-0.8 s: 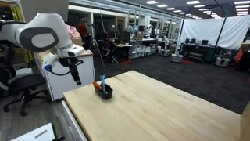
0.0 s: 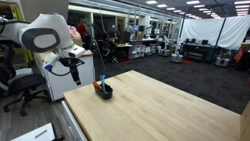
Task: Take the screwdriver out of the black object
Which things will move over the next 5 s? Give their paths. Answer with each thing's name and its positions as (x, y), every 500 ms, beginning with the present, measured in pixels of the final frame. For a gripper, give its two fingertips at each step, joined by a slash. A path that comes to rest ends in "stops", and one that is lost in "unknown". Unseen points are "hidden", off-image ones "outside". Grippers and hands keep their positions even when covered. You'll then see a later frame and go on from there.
orange-handled screwdriver: (100, 88) (100, 88) (100, 88) (100, 88) (100, 88) (101, 88) (102, 86) (103, 78) (113, 79) (118, 95) (120, 109)
gripper: (80, 84)/(77, 76) (83, 83)/(84, 74) (87, 81)/(92, 73) (91, 83)/(97, 76) (93, 85)/(99, 78) (95, 85)/(98, 82) (95, 84)/(98, 81) (95, 76)/(97, 73) (104, 74)/(107, 71) (113, 92)/(116, 88) (111, 106)/(115, 103)

